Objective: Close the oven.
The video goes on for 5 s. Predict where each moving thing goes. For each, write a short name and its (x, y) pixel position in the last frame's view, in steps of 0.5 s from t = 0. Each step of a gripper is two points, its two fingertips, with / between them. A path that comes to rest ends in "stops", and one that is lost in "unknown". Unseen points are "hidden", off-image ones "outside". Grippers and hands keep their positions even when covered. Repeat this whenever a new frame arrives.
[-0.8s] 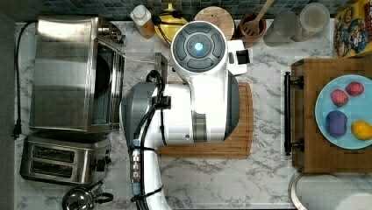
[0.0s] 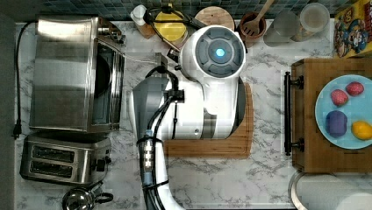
gripper: (192, 67)/(187, 64) (195, 80)/(190, 79) (200, 100)/(195, 99) (188, 103)/(185, 102) (181, 96)/(177, 96) (176, 94)/(173, 94) (175, 99)/(171, 99) (169, 99)/(166, 99) (168, 96)/(164, 96) stops

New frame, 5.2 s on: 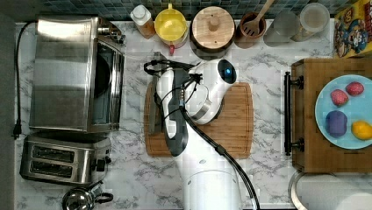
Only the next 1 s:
glass toaster oven door with metal handle: (141, 93) (135, 91) (116, 88)
gripper: (166, 95)/(162, 94) (155, 90)/(151, 91) (124, 79)/(119, 80)

